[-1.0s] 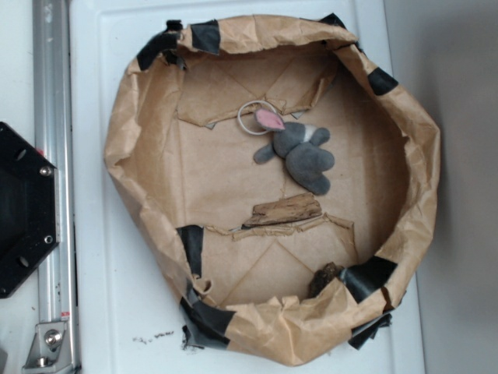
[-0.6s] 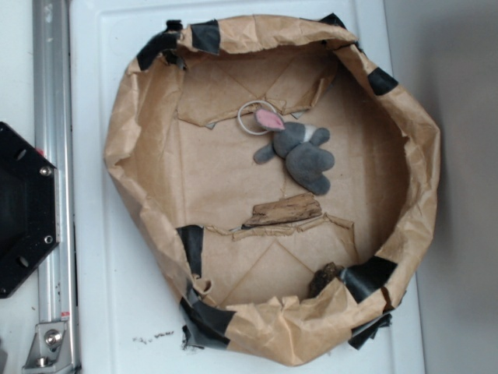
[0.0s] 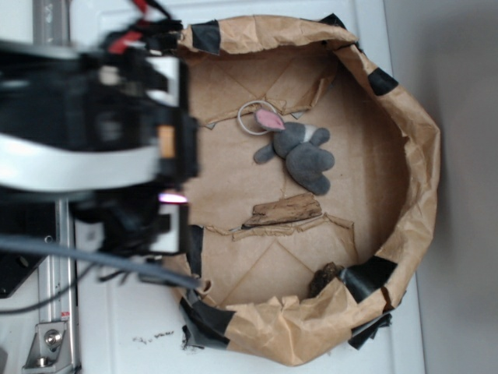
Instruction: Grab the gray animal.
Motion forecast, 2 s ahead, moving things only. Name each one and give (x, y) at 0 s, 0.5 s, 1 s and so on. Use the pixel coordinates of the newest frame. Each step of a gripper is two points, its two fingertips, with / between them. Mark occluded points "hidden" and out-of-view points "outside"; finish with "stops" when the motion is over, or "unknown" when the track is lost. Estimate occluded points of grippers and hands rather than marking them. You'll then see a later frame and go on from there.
gray plush rabbit: (299, 152) (299, 152) hidden hidden (266, 161)
robot's right gripper: (172, 107)/(173, 214) (290, 116)/(274, 196) (321, 118)/(296, 182) (337, 98)/(323, 148) (259, 122)/(264, 187)

